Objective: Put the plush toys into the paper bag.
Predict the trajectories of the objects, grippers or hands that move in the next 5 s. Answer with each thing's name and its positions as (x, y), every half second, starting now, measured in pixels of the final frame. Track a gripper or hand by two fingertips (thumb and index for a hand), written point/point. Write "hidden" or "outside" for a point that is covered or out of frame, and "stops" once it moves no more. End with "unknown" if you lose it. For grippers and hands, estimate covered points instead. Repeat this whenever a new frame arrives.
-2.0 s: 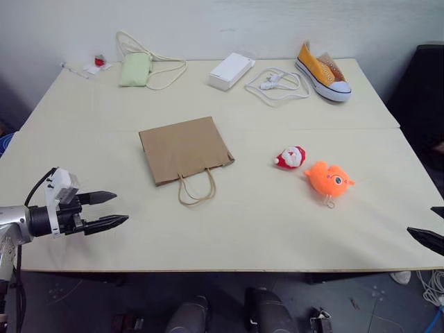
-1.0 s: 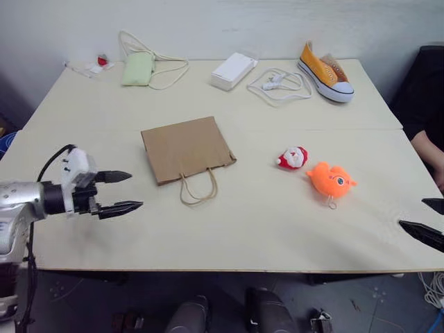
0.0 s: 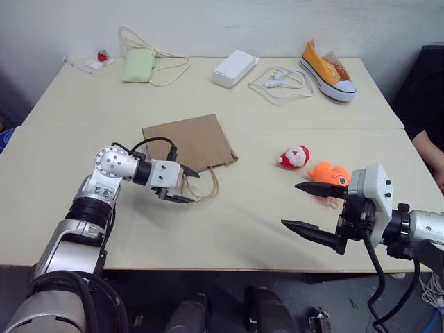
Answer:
brown paper bag: (187, 151) (190, 157) (200, 169) (207, 173) (209, 174) (208, 175) (207, 174) (210, 170) (213, 174) (211, 175) (211, 170)
orange plush fish: (330, 180) (330, 180) (330, 180) (328, 178) (325, 175) (321, 172) (318, 171) (321, 174) (322, 174) stops
Santa plush toy: (291, 157) (291, 157) (292, 156) (291, 154) (286, 153) (281, 152) (279, 151) (283, 153) (282, 153) (283, 152) (287, 153)
left gripper: (201, 178)/(196, 200) (208, 169)/(206, 175) (224, 151)/(224, 153) (244, 152)/(244, 155) (254, 152)/(254, 155) (258, 152)/(258, 155) (259, 148)/(259, 151) (250, 132)/(251, 135) (233, 120)/(234, 123) (231, 135)/(231, 138) (229, 128)/(229, 131)
right gripper: (294, 185)/(280, 221) (284, 181)/(272, 209) (255, 179)/(249, 190) (224, 180)/(223, 182) (211, 183)/(210, 186) (201, 189)/(201, 192) (199, 185)/(200, 189) (197, 174)/(197, 178) (220, 173)/(219, 176) (262, 174)/(260, 177) (292, 173)/(287, 178)

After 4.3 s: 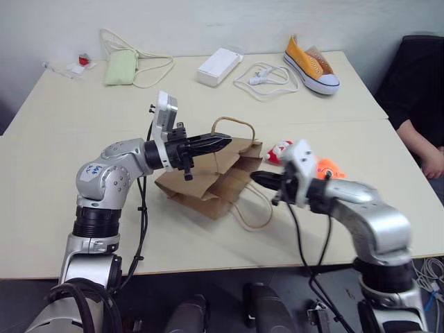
brown paper bag: (211, 176) (211, 172) (211, 168) (211, 164) (212, 165) (206, 167) (198, 166) (192, 164) (189, 167) (198, 166) (196, 167)
orange plush fish: (321, 173) (324, 173) (326, 174) (316, 174) (252, 174) (230, 171) (216, 167) (208, 160) (205, 158) (209, 164) (207, 165)
Santa plush toy: (281, 152) (285, 153) (289, 154) (292, 155) (291, 155) (289, 154) (284, 153) (277, 151) (277, 151) (286, 153) (286, 153)
left gripper: (232, 137)/(232, 140) (229, 131)/(229, 134) (227, 124)/(227, 127) (226, 120)/(226, 123) (232, 122)/(232, 125) (237, 135)/(237, 137) (239, 135)/(239, 138) (233, 118)/(233, 121) (228, 113)/(229, 116) (212, 112)/(213, 115) (214, 110)/(214, 113)
right gripper: (250, 174)/(250, 176) (280, 173)/(276, 178) (310, 173)/(302, 179) (322, 172)/(313, 179) (259, 172)/(255, 178) (232, 162)/(229, 166) (215, 159)/(212, 164) (205, 153)/(203, 159) (206, 152)/(201, 162) (307, 151)/(282, 164) (295, 143)/(275, 155)

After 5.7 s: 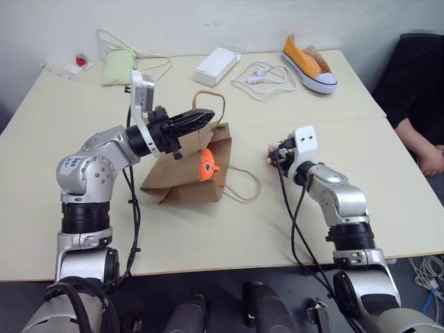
brown paper bag: (191, 167) (190, 174) (183, 180) (184, 177) (185, 176) (210, 166) (244, 150) (239, 151) (227, 151) (228, 152) (232, 153)
orange plush fish: (204, 166) (207, 170) (203, 176) (200, 174) (200, 174) (221, 164) (254, 153) (249, 152) (237, 148) stops
Santa plush toy: (282, 153) (212, 147) (205, 151) (203, 153) (204, 154) (218, 143) (240, 133) (234, 136) (214, 141) stops
left gripper: (214, 111)/(214, 114) (228, 120)/(228, 123) (226, 125)/(226, 128) (213, 119)/(213, 121) (211, 118)/(211, 121) (215, 107)/(215, 110) (227, 103)/(228, 105) (214, 108)/(223, 120) (179, 121)/(192, 144) (190, 126)/(201, 147) (183, 143)/(195, 168)
right gripper: (278, 144)/(270, 154) (205, 144)/(202, 151) (201, 146)/(197, 153) (253, 164)/(236, 169) (244, 177)/(239, 179) (270, 144)/(268, 147) (287, 111)/(285, 114) (296, 101)/(271, 119) (348, 101)/(318, 126) (321, 116)/(295, 140) (310, 131)/(290, 153)
person's hand: (442, 169)/(428, 177) (439, 164)/(425, 173) (436, 162)/(421, 171) (439, 164)/(424, 172) (440, 165)/(426, 173) (442, 168)/(429, 176) outside outside outside outside outside

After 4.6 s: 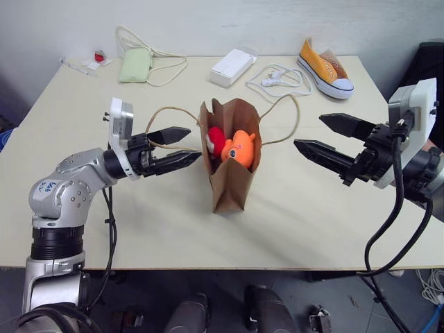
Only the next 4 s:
brown paper bag: (231, 153) (232, 153) (234, 153) (229, 152) (224, 148) (229, 144) (246, 154) (266, 171) (278, 182)
orange plush fish: (239, 149) (239, 150) (240, 151) (234, 151) (230, 145) (233, 139) (247, 152) (267, 171) (280, 184)
Santa plush toy: (216, 142) (217, 143) (219, 143) (216, 142) hidden (226, 128) hidden hidden (297, 173)
left gripper: (191, 130)/(203, 153) (180, 146)/(194, 171) (169, 161)/(185, 189) (213, 168)/(232, 195) (212, 162)/(232, 184) (216, 153)/(235, 170) (222, 156)/(233, 165) (234, 165)/(240, 170) (241, 174)/(243, 178)
right gripper: (318, 117)/(293, 142) (308, 135)/(289, 156) (298, 153)/(284, 170) (246, 171)/(244, 173) (221, 176)/(220, 178) (230, 169)/(230, 172) (274, 179)/(267, 192) (331, 182)/(317, 210) (364, 191)/(343, 228)

